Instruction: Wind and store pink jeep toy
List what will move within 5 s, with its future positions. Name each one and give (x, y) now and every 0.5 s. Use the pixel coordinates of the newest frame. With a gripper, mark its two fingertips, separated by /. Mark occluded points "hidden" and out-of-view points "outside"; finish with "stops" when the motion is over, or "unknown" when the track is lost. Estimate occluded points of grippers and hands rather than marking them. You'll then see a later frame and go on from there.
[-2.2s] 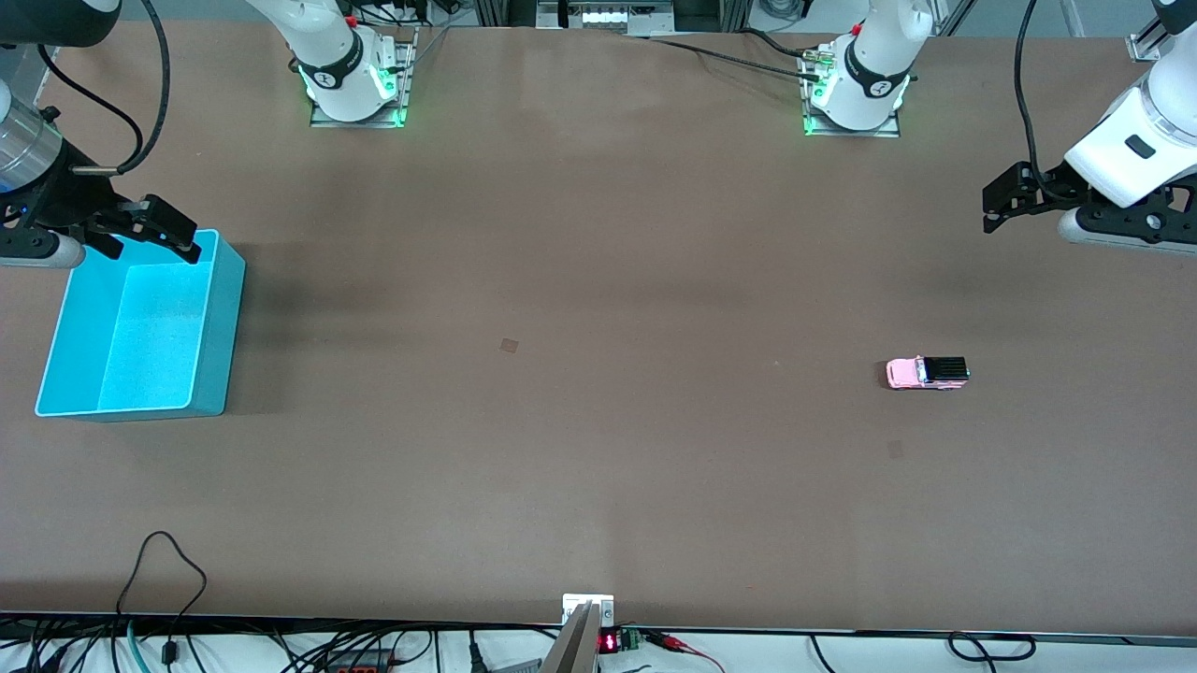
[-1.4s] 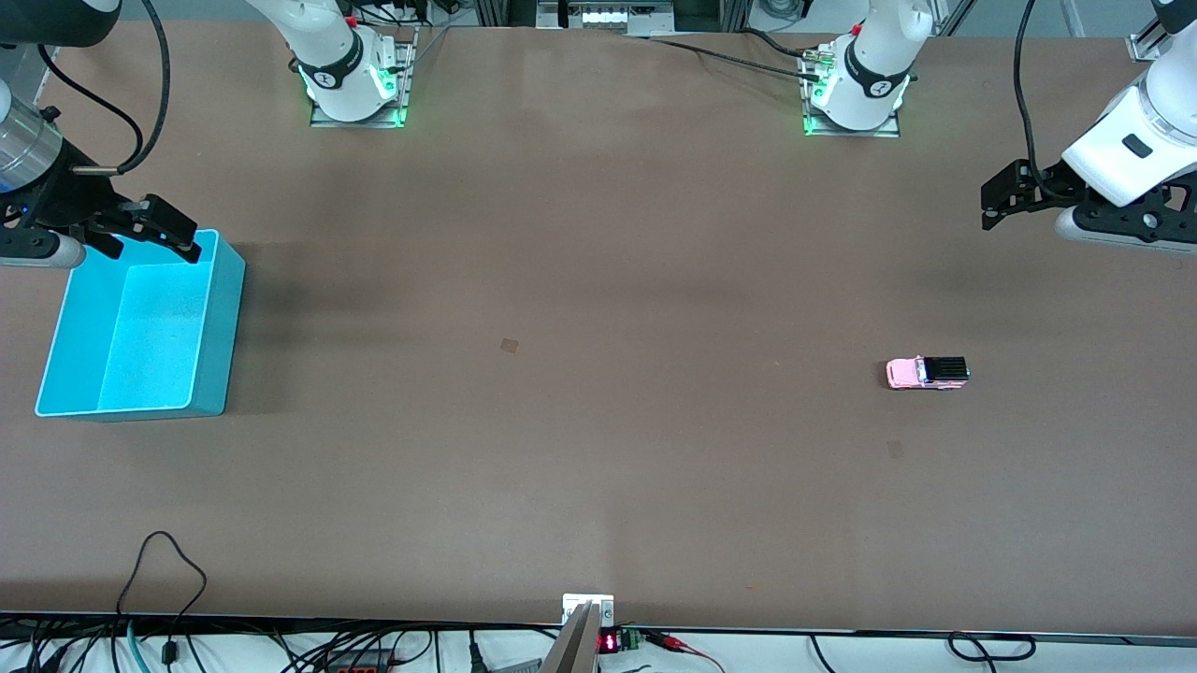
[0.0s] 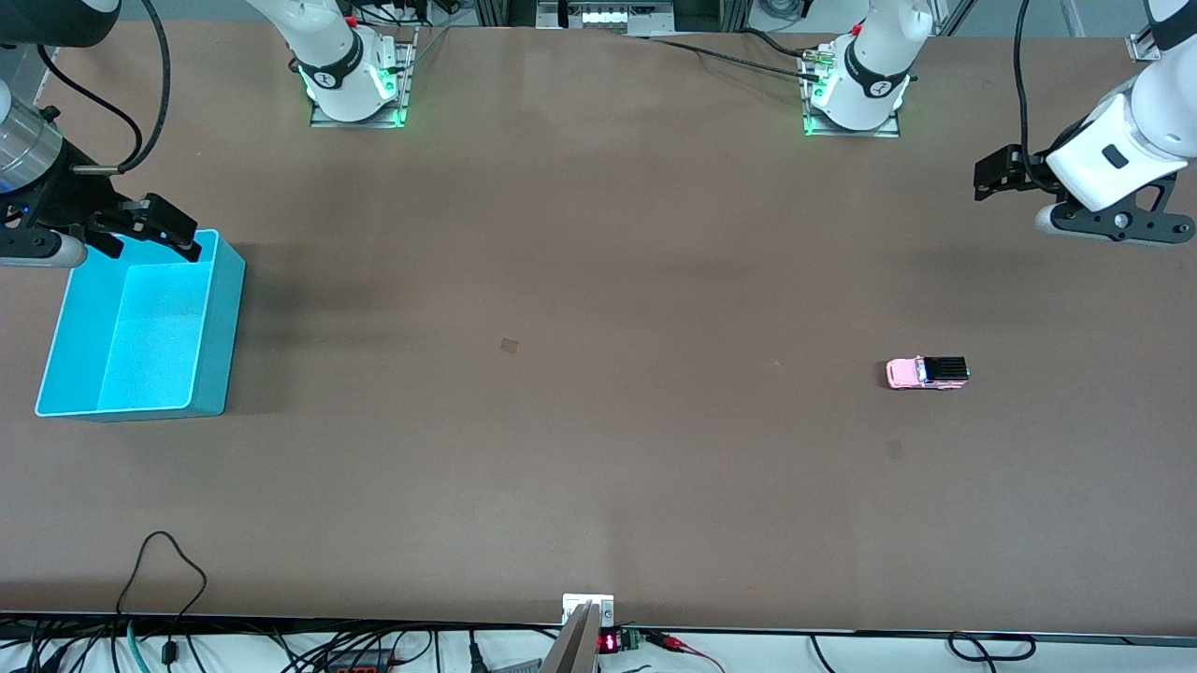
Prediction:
pink toy jeep: (928, 372) (928, 372) (928, 372) (928, 372) (928, 372) (928, 372) (928, 372) (933, 372) (970, 374) (1025, 376) (1020, 375)
robot's left gripper: (980, 193)/(1054, 202) (984, 197)/(1050, 227) (988, 252)/(1028, 300) (967, 316)/(988, 367) (938, 346)/(950, 395) (932, 352)/(942, 395) (931, 361)/(935, 386) (932, 361)/(935, 386) (980, 362)/(983, 387) (1039, 363)/(1044, 387) (1046, 362)/(1051, 387)

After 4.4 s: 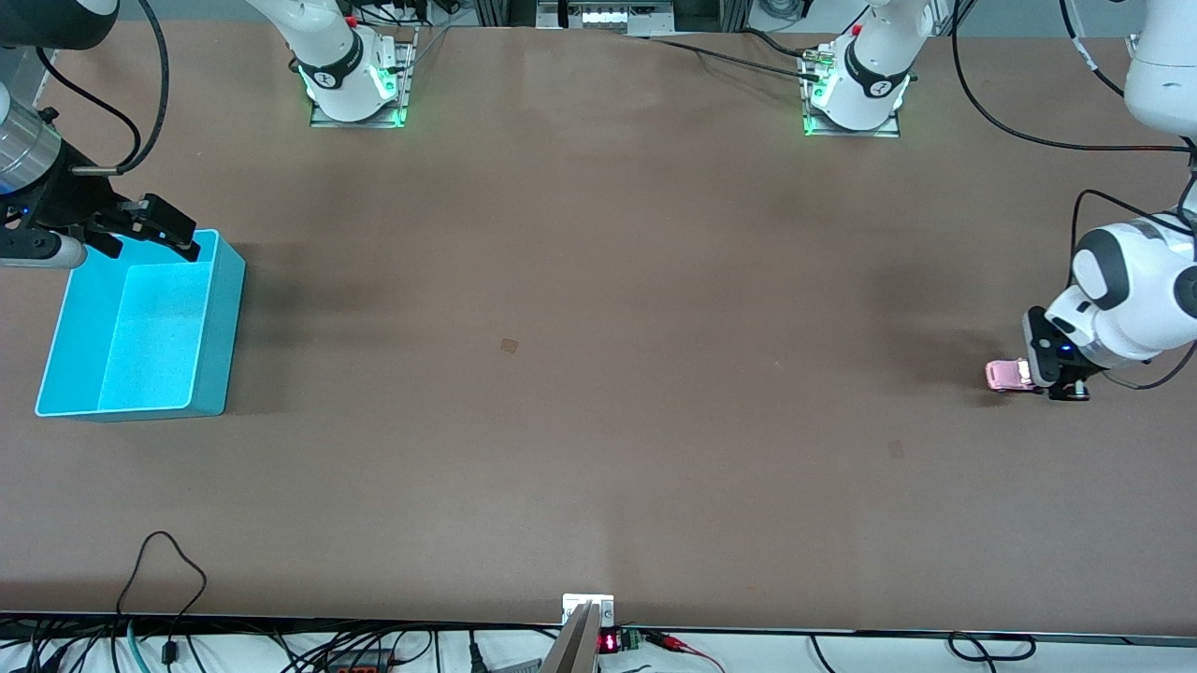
pink toy jeep: (1027, 376) (1021, 375) (1015, 375) (1008, 374) (954, 372) (858, 367) (762, 363) (666, 358) (572, 352) (499, 346) (468, 344)
robot's left gripper: (1032, 363)/(1037, 388) (1045, 362)/(1051, 387) (1040, 359)/(1046, 389) (1022, 351)/(1027, 399) (1021, 326)/(1031, 378) (971, 298)/(993, 352) (921, 272)/(969, 316) (932, 255)/(1003, 269) (995, 243)/(1069, 246) stops

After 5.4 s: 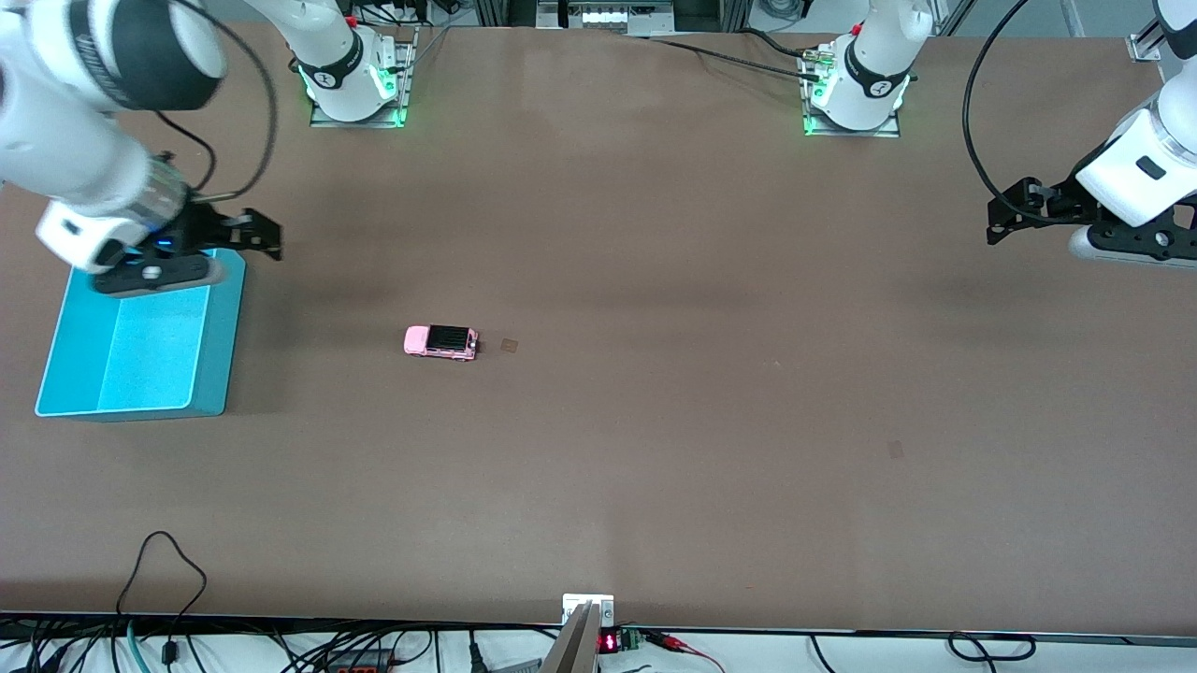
pink toy jeep: (441, 342) (441, 342) (441, 342) (441, 342) (441, 342) (440, 341) (419, 339) (343, 314) (268, 289) (190, 273) (149, 275)
robot's right gripper: (209, 264)/(273, 254) (287, 280)/(340, 250) (371, 322)/(405, 278) (441, 349)/(465, 306) (436, 359)/(456, 316) (442, 351)/(453, 327) (414, 350)/(429, 325) (323, 327)/(348, 308) (247, 292)/(280, 284) (164, 280)/(197, 280) (112, 284)/(146, 284)

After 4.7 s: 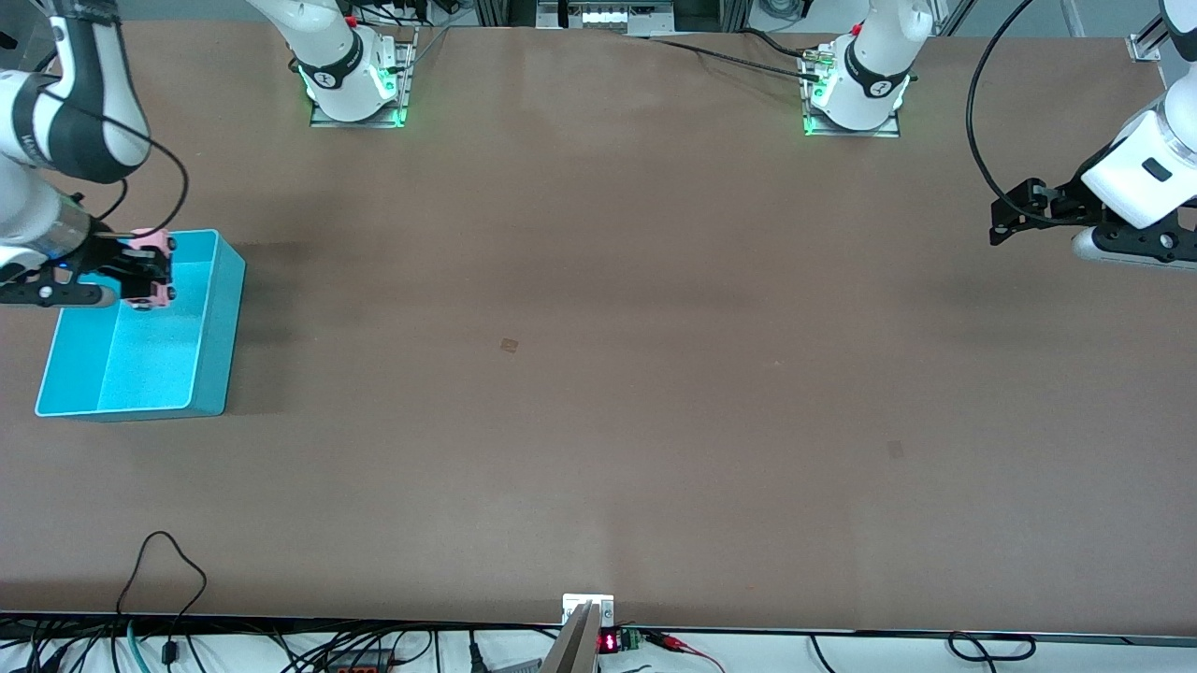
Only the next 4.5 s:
pink toy jeep: (150, 269) (148, 279) (148, 289) (164, 293) (174, 299) stops
robot's right gripper: (128, 277)/(163, 278) (116, 289)/(148, 289) (130, 295)/(160, 295) (150, 300)/(178, 300) (150, 307)/(189, 306) (129, 305)/(185, 297) (96, 296)/(160, 285) (117, 271)/(185, 266) (77, 246)/(150, 238) (67, 231)/(146, 228)

